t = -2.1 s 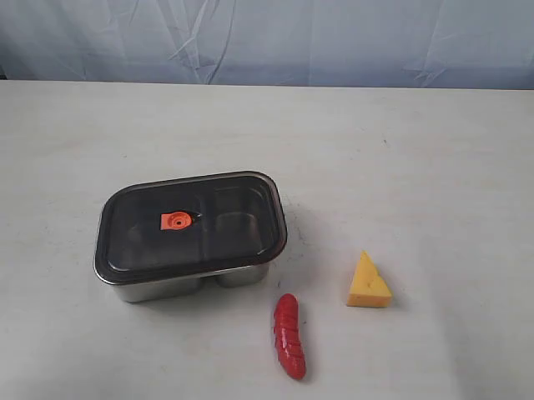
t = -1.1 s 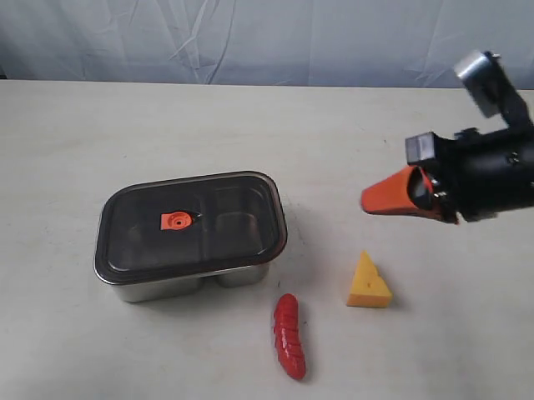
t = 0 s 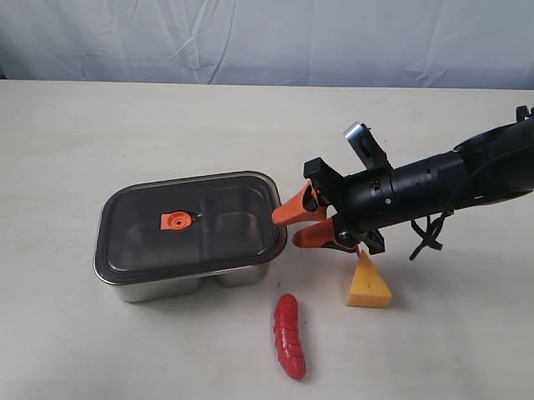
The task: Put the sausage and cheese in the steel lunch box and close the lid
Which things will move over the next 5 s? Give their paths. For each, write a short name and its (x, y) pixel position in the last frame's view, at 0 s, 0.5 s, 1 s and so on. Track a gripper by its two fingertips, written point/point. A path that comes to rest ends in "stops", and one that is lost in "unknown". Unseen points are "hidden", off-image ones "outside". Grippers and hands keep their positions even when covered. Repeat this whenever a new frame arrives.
dark translucent lid with orange valve: (191, 226) (187, 227) (184, 217) (185, 185) (192, 108) (322, 148) (472, 207) (485, 257) (475, 274) stops
robot's right gripper: (276, 217)/(298, 239) (273, 232)/(277, 236) (269, 221)/(273, 225) (263, 175)/(266, 178) (277, 103)/(280, 106) (480, 127)/(486, 123) outside (517, 302)/(519, 299) (500, 335)/(524, 291) (388, 284)/(430, 270) (348, 287)/(393, 278)

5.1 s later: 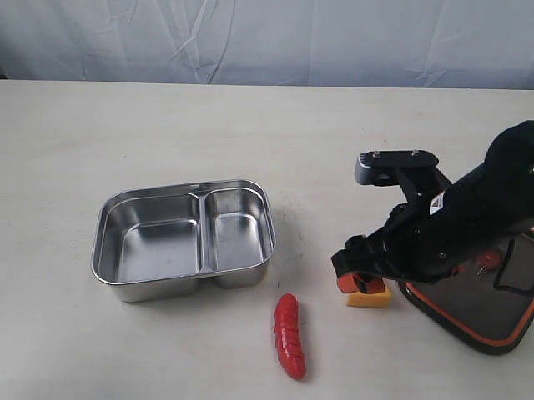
yellow cheese wedge: (369, 285) (369, 285) (369, 285) (369, 291) (305, 214) (176, 195) (186, 221) (214, 219) (219, 220) (223, 222) (229, 229)
robot's right gripper: (344, 283)/(393, 274) (338, 273)/(391, 264) (338, 287)/(391, 281) (342, 298)/(382, 295) (278, 223)/(319, 219) (141, 201)/(184, 187) (151, 232)/(190, 211) (191, 231)/(228, 208) (195, 229)/(232, 206) (197, 231)/(234, 208) (208, 247)/(242, 223)

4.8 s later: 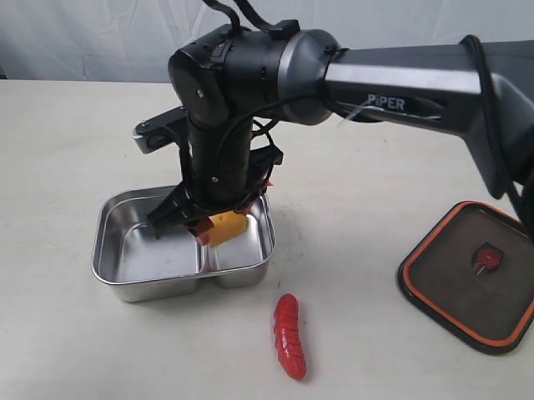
yellow cheese wedge: (225, 225) (235, 236) (242, 244) (239, 245) stops
red sausage: (289, 337) (289, 337) (289, 337) (289, 337) (289, 337) (289, 337) (289, 337) (267, 333) (179, 238) (160, 240) (151, 258)
robot's right gripper: (202, 236)/(238, 212) (218, 241)/(251, 217) (208, 247)/(253, 221) (223, 254)/(275, 226) (252, 342)/(306, 320) (262, 324)/(315, 308) (261, 320)/(314, 303) (267, 336)/(295, 327) (137, 202)/(167, 190) (130, 230)/(154, 213) (116, 244)/(156, 219)

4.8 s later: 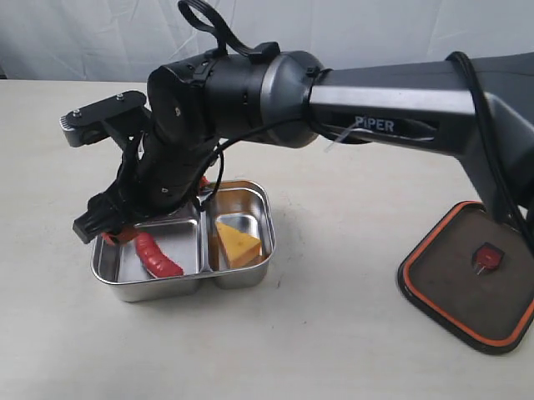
dark translucent lid with orange valve: (474, 276) (474, 276) (474, 276) (474, 276) (474, 275) (476, 271) (481, 272) (477, 275) (465, 249) (446, 235) (408, 205)
red sausage: (155, 258) (144, 258) (134, 258) stops
robot's right gripper: (111, 236)/(160, 205) (170, 235)/(194, 218) (432, 296)/(454, 277) (445, 332)/(466, 316) (444, 331)/(465, 316) (443, 323)/(464, 308) (442, 311)/(453, 306) (427, 294)/(432, 292) (428, 233)/(430, 233) (422, 230)/(424, 230) (412, 231)/(414, 231)

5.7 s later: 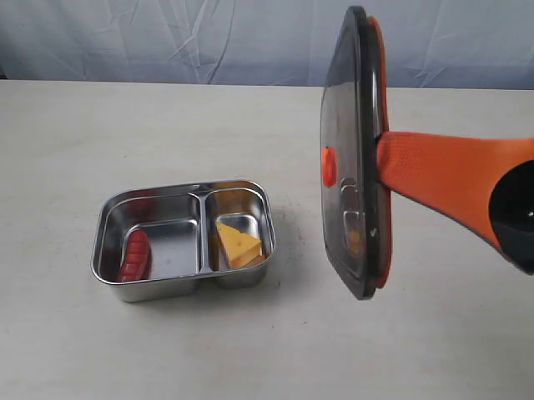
dark translucent lid with orange valve: (355, 157) (324, 130) (292, 104) (260, 86) (230, 96) (231, 93) (236, 81) (218, 62) (219, 52) (220, 59) (218, 73)
robot's left gripper: outside outside/(3, 302) outside/(28, 172) (54, 118)/(94, 164) (104, 122)/(138, 163) (174, 163)/(199, 215) (195, 123)/(221, 164) (208, 116)/(233, 154) (206, 112)/(220, 131) (193, 126)/(205, 140) (176, 144)/(186, 155)
robot's right gripper: (373, 155)/(373, 155) (361, 152)/(361, 152) (332, 75)/(333, 76) (239, 34)/(241, 35) (217, 48)/(218, 50) (221, 10)/(222, 12) outside outside outside (182, 2)/(183, 4) (195, 39)/(196, 40)

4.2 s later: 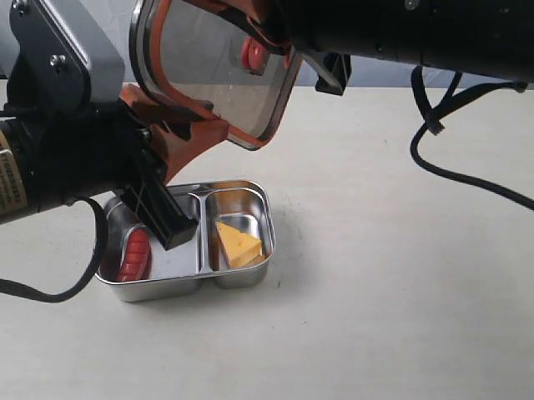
dark translucent lid with orange valve: (222, 50) (220, 64) (216, 81) (201, 121) (193, 127) (185, 138) (191, 149) (193, 138) (205, 143) (221, 115) (177, 167)
robot's left gripper: (205, 114)/(218, 129) (184, 137)/(194, 148) (171, 148)/(180, 159) (157, 160)/(162, 166) (141, 167)/(146, 174) (131, 172)/(136, 179) (139, 184)/(144, 192) (144, 182)/(149, 190) (142, 169)/(161, 200) (93, 154)/(125, 190) (24, 148)/(64, 180)
robot's right gripper: outside (188, 20)/(190, 21) (200, 54)/(203, 56) (181, 77)/(239, 109) (249, 68)/(291, 107) (211, 40)/(251, 86) (195, 69)/(234, 111) (211, 96)/(223, 107) (231, 115)/(243, 121) (258, 98)/(268, 104) (224, 147)/(230, 154)

